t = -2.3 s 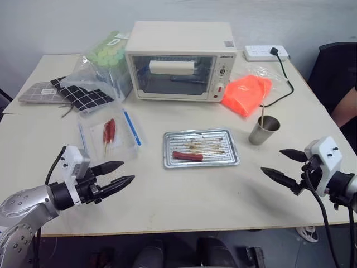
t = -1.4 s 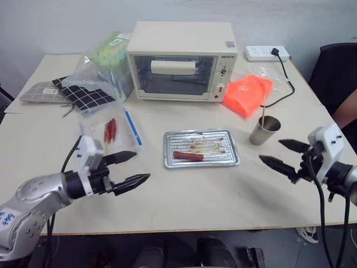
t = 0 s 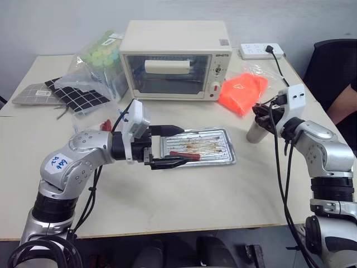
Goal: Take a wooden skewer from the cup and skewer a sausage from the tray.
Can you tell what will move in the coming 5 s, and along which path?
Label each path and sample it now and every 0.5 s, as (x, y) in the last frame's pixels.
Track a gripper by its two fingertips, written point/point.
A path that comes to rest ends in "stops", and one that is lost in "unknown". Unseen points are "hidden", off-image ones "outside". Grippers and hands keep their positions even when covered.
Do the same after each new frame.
wooden skewer: (258, 118) (241, 100) (227, 94) (223, 94) (212, 93) (205, 95) (207, 96) (206, 95) (186, 95) (134, 108) (133, 138)
red sausage: (185, 156) (184, 156) (179, 156) (177, 156) (177, 156) (177, 156) stops
left gripper: (185, 131)/(189, 160) (183, 122)/(193, 148) (189, 111)/(206, 134) (201, 103)/(213, 116) (207, 95)/(215, 102) (206, 94)/(213, 100) (201, 97)/(208, 102) (204, 94)/(207, 98) (180, 97)/(182, 101) (121, 111)/(123, 115) (119, 139)/(120, 143)
right gripper: (257, 104)/(252, 108) (247, 75)/(244, 78) (240, 66)/(236, 68) (238, 66)/(234, 69) (227, 65)/(224, 68) (219, 68)/(216, 71) (221, 70)/(218, 72) (220, 70)/(216, 72) (227, 76)/(221, 80) (223, 103)/(215, 113) (190, 132)/(190, 148)

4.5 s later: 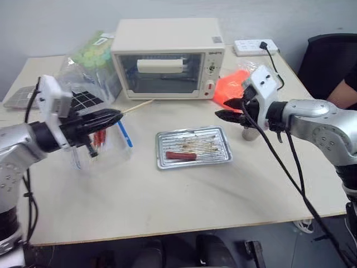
wooden skewer: (134, 108) (133, 138) (132, 143) (133, 142) (132, 141) (133, 140) (134, 139) (138, 140) (145, 143) (153, 146) (166, 149)
red sausage: (181, 156) (179, 156) (179, 156) (178, 156) (178, 156) (181, 154) (182, 154) (185, 155) (196, 153) (206, 152) (211, 150)
left gripper: (121, 111)/(123, 115) (119, 139)/(120, 143) (118, 144)/(120, 148) (119, 143)/(121, 147) (120, 141)/(122, 146) (122, 140)/(123, 144) (124, 138)/(125, 142) (128, 139)/(130, 143) (133, 142)/(134, 146) (138, 145)/(139, 149) (150, 148)/(151, 152)
right gripper: (223, 103)/(215, 113) (190, 132)/(190, 148) (181, 143)/(180, 158) (178, 151)/(176, 160) (178, 151)/(177, 160) (181, 149)/(179, 158) (183, 150)/(181, 159) (187, 150)/(185, 159) (198, 149)/(197, 157) (209, 148)/(209, 155) (215, 146)/(215, 153)

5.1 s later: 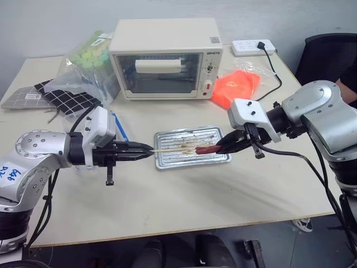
wooden skewer: (170, 150) (172, 147) (174, 145) (175, 144) (173, 144) (173, 144) (174, 143) (177, 142) (184, 135) (189, 128) (186, 135)
red sausage: (211, 149) (209, 143) (207, 142) (206, 142) (209, 142) (210, 142) (209, 142) (207, 141) (201, 135) (201, 127) (198, 135)
left gripper: (154, 149)/(155, 152) (157, 146)/(157, 151) (159, 143)/(159, 148) (160, 142)/(160, 147) (158, 142)/(158, 147) (157, 142)/(158, 146) (159, 141)/(159, 146) (161, 140)/(162, 144) (168, 134)/(169, 138) (173, 126)/(173, 131) (170, 133)/(170, 137)
right gripper: (216, 145)/(216, 153) (214, 139)/(214, 148) (213, 137)/(212, 146) (212, 137)/(211, 146) (215, 138)/(214, 147) (216, 138)/(215, 147) (215, 138)/(214, 147) (213, 137)/(212, 146) (208, 131)/(207, 140) (208, 122)/(206, 132) (206, 130)/(204, 140)

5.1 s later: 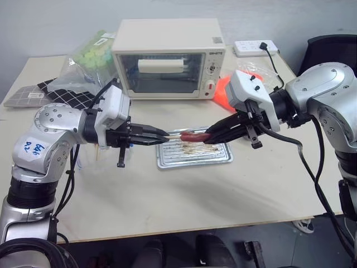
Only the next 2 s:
wooden skewer: (185, 137) (190, 143) (153, 133) (80, 126) (105, 142)
red sausage: (197, 137) (201, 145) (166, 130) (84, 117) (101, 133)
left gripper: (170, 135)/(170, 140) (177, 141)/(176, 145) (139, 137)/(141, 141) (75, 135)/(79, 136) (79, 131)/(93, 132)
right gripper: (205, 132)/(204, 142) (198, 135)/(202, 151) (211, 113)/(214, 131) (207, 106)/(207, 130) (203, 105)/(203, 130)

